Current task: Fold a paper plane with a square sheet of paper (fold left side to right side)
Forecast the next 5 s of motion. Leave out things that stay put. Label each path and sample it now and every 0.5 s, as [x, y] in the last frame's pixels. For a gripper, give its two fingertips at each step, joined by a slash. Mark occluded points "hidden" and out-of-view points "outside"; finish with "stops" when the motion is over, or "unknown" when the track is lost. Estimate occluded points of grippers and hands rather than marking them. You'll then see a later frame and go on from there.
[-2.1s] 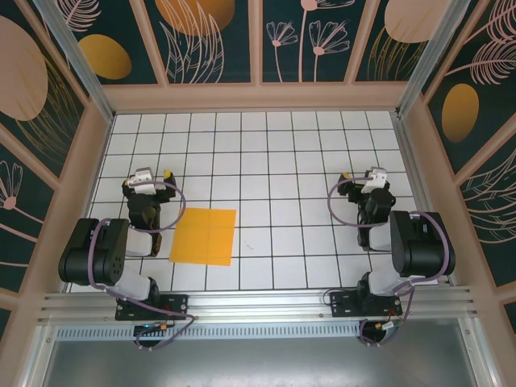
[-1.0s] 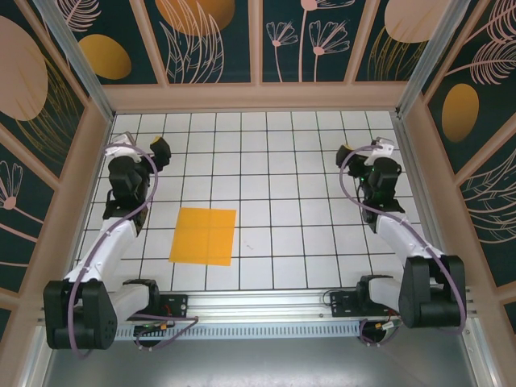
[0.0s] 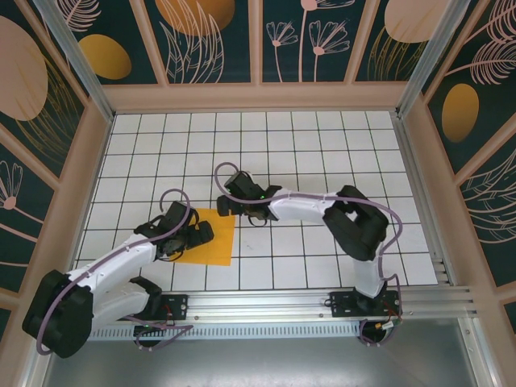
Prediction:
orange paper sheet: [204, 236] [203, 236] [203, 236] [202, 235] [234, 216] [280, 182] [285, 173] [280, 171] [277, 172] [270, 196] [265, 202]
robot's left gripper: [181, 244]/[207, 234] [181, 246]/[207, 236] [182, 245]/[207, 235] [182, 244]/[208, 234] [185, 219]/[210, 209] [206, 169]/[227, 168] [232, 146]/[243, 162] [246, 152]/[246, 168] [252, 171]/[252, 171] [252, 198]/[252, 198] [246, 200]/[246, 200]
robot's right gripper: [224, 205]/[250, 202] [219, 214]/[241, 211] [214, 219]/[232, 215] [213, 220]/[224, 218] [240, 208]/[245, 208] [281, 166]/[284, 165] [289, 154]/[289, 149] [292, 161]/[292, 156] [301, 153]/[309, 146] [322, 168]/[343, 171] [299, 183]/[315, 189]

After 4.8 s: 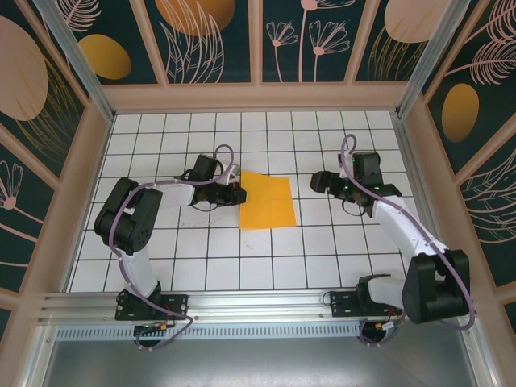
orange paper sheet: [266, 202] [264, 202] [265, 195] [270, 194] [274, 193] stops
robot's left gripper: [248, 199]/[248, 199] [244, 201]/[244, 201] [246, 193]/[246, 193] [249, 191]/[257, 188] [263, 190]/[271, 186] [265, 189]/[273, 184] [265, 190]/[273, 185] [254, 185]/[265, 182] [257, 192]/[267, 189] [260, 194]/[268, 193] [261, 194]/[271, 193]
robot's right gripper: [313, 181]/[332, 186] [278, 185]/[292, 191] [272, 186]/[286, 191] [272, 186]/[287, 192] [276, 184]/[289, 191] [275, 177]/[283, 183] [273, 182]/[274, 184] [280, 185]/[281, 185] [282, 183]/[283, 184] [287, 183]/[294, 186] [307, 187]/[314, 191]

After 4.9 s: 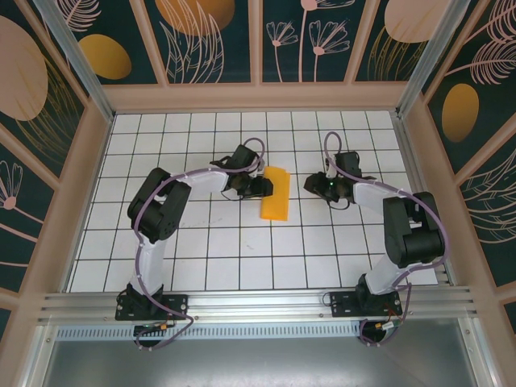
robot's left gripper: [261, 194]/[271, 193] [261, 194]/[272, 194] [261, 194]/[273, 195] [261, 194]/[273, 195] [261, 194]/[273, 195] [261, 194]/[273, 195] [261, 194]/[273, 195] [261, 195]/[273, 195] [261, 194]/[274, 195] [263, 182]/[273, 183] [267, 197]/[275, 198]
robot's right gripper: [306, 186]/[313, 189] [307, 188]/[314, 192] [307, 189]/[314, 193] [301, 189]/[308, 192] [288, 190]/[292, 192] [295, 184]/[299, 186] [291, 184]/[294, 186] [283, 188]/[284, 189] [284, 192]/[285, 193] stops

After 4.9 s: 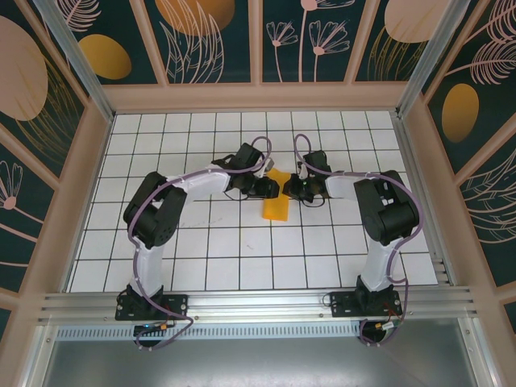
robot's left gripper: [268, 194]/[277, 194] [265, 203]/[272, 203] [265, 203]/[272, 203] [265, 203]/[272, 203] [266, 211]/[272, 212] [263, 228]/[269, 229] [268, 205]/[274, 205] [268, 210]/[274, 210] stops
robot's right gripper: [284, 192]/[285, 193] [284, 192]/[285, 193] [274, 184]/[275, 184] [272, 187]/[273, 188] [272, 188]/[272, 188] [272, 188]/[272, 188] [272, 188]/[272, 188] [272, 181]/[276, 182] [284, 203]/[286, 204] [285, 203]/[290, 205] [286, 203]/[292, 206]

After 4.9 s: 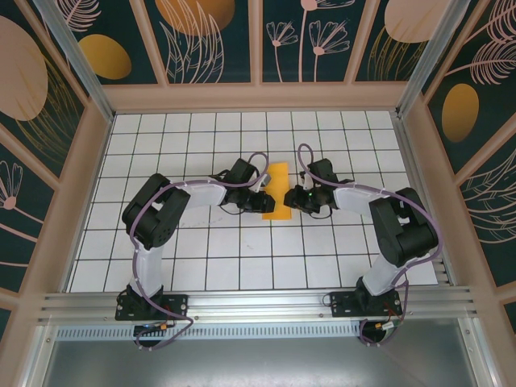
robot's left gripper: [268, 209]/[274, 209] [269, 208]/[275, 208] [269, 196]/[278, 196] [268, 197]/[276, 197] [274, 185]/[282, 185] [270, 189]/[278, 188] [270, 189]/[277, 189] [270, 189]/[277, 189] [269, 189]/[277, 189] [265, 182]/[274, 181] [258, 162]/[267, 160]
robot's right gripper: [286, 203]/[293, 205] [288, 207]/[289, 207] [289, 205]/[289, 205] [289, 205]/[290, 205] [290, 205]/[290, 205] [290, 205]/[290, 206] [288, 205]/[292, 206] [283, 196]/[288, 197] [278, 209]/[283, 210] stops

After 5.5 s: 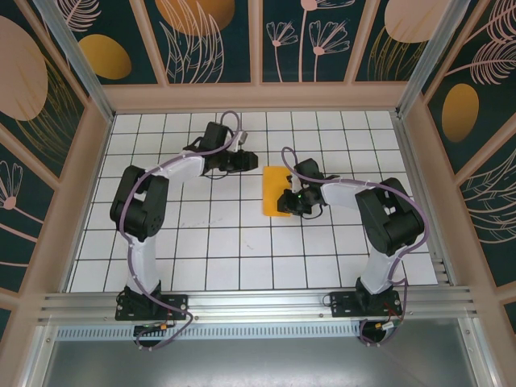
robot's left gripper: [250, 166]/[258, 164] [271, 191]/[278, 190] [271, 191]/[278, 190] [271, 191]/[278, 191] [269, 195]/[276, 195] [268, 207]/[274, 208] [266, 218]/[273, 220] [266, 207]/[273, 208] [267, 203]/[275, 203] [265, 212]/[273, 214] [262, 222]/[271, 224]
robot's right gripper: [280, 210]/[284, 211] [279, 209]/[284, 210] [290, 194]/[294, 195] [279, 170]/[282, 172] [276, 174]/[280, 176] stops

